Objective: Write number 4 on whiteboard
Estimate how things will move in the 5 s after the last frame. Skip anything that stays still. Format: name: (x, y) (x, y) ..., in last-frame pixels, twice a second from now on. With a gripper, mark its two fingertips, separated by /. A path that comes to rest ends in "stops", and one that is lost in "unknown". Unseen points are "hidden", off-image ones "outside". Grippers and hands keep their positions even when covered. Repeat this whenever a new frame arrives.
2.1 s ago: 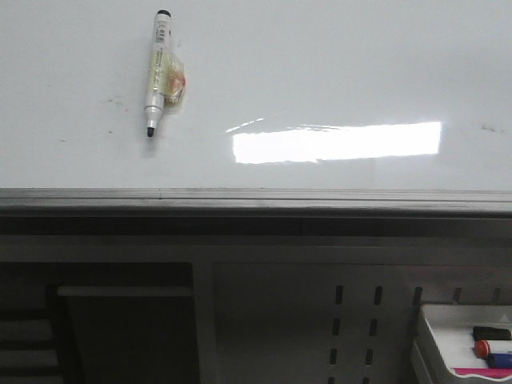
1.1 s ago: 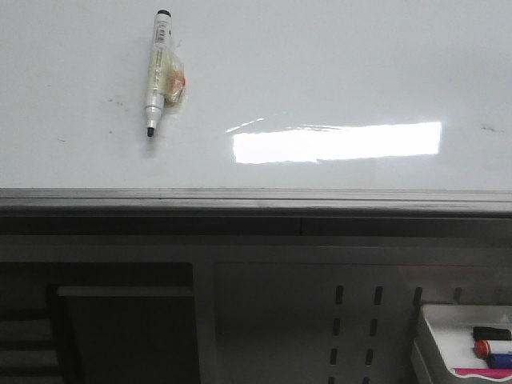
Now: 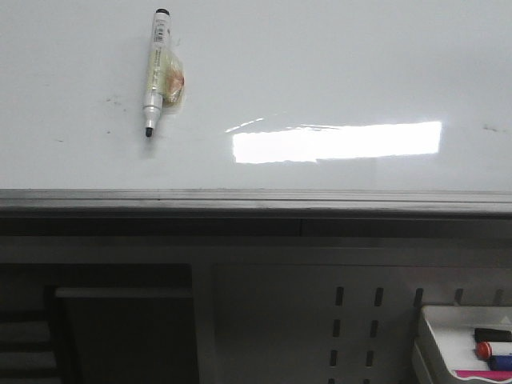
white marker with taped red magnet: (159, 74) (159, 74) (159, 74) (159, 74) (159, 74) (178, 102) (174, 95) (154, 67) (165, 76) (183, 95) (202, 111)
left gripper: outside outside (86, 54)/(43, 75) (122, 74)/(80, 93) (182, 108)/(142, 122) (185, 148)/(154, 151) (158, 158)/(137, 141) (113, 148)/(102, 105) (119, 160)/(106, 108) (137, 178)/(120, 120) (153, 193)/(134, 131)
right gripper: outside outside outside outside outside outside outside (482, 64)/(474, 14) (360, 89)/(349, 38) (208, 121)/(193, 67) (128, 136)/(119, 86)

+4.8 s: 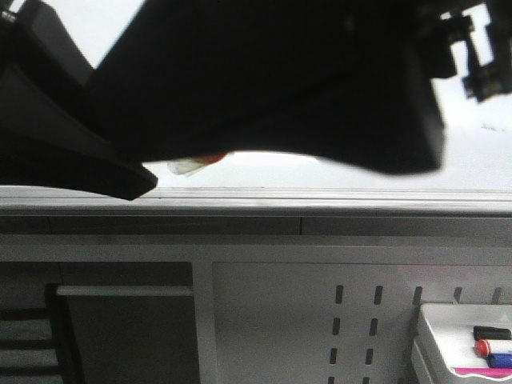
white marker with taped red magnet: (194, 106) (212, 117) (231, 129) (254, 148) (277, 166) (324, 99) (320, 39) (309, 42) (329, 43) (321, 49) (293, 76)
left gripper: (148, 188)/(128, 128) (160, 200)/(144, 135) (171, 203)/(157, 131) (176, 169)/(161, 88) (181, 135)/(164, 44) outside outside outside outside outside outside
right gripper: (116, 140)/(100, 84) (147, 131)/(147, 88) (177, 128)/(189, 96) (203, 149)/(212, 116) (228, 170)/(235, 136) (296, 95)/(298, 70) (304, 32)/(304, 14) (294, 38)/(290, 21) (315, 40)/(310, 23) (306, 47)/(301, 28) (277, 74)/(265, 51)

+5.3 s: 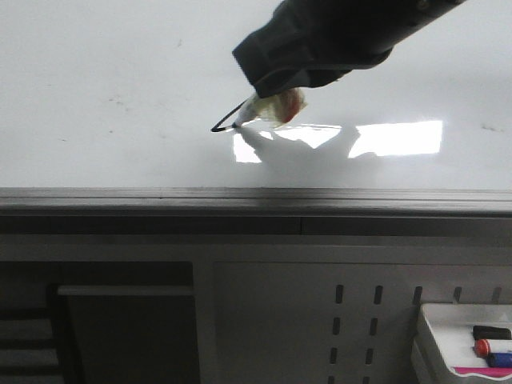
white marker with taped red magnet: (277, 92) (407, 50) (377, 53) (346, 55) (341, 60) (326, 41) (299, 6) (259, 0) hidden hidden hidden
right gripper: (259, 90)/(243, 64) (388, 49)/(376, 22) (359, 51)/(347, 23) (330, 54)/(319, 24) (325, 59)/(312, 26) outside outside outside outside outside outside

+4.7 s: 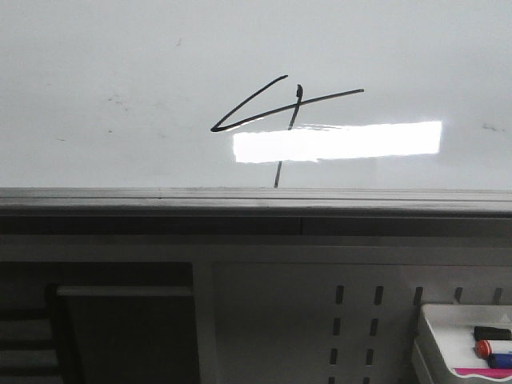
white marker with taped red magnet: hidden hidden hidden hidden (142, 6) (187, 102) (158, 103) (142, 98) (159, 83) (168, 78) (167, 81)
left gripper: outside outside outside outside (72, 40)/(68, 4) (137, 141)/(135, 103) (140, 132)/(130, 111) (146, 117)/(126, 115) (165, 104)/(142, 107) (180, 101)/(154, 107) (182, 107)/(157, 114)

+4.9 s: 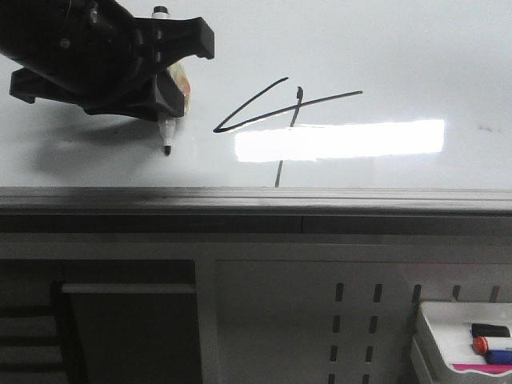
left gripper: (181, 107)/(157, 114) (187, 108)/(156, 116) (193, 98)/(136, 112) (183, 82)/(103, 101) outside outside outside outside outside outside outside

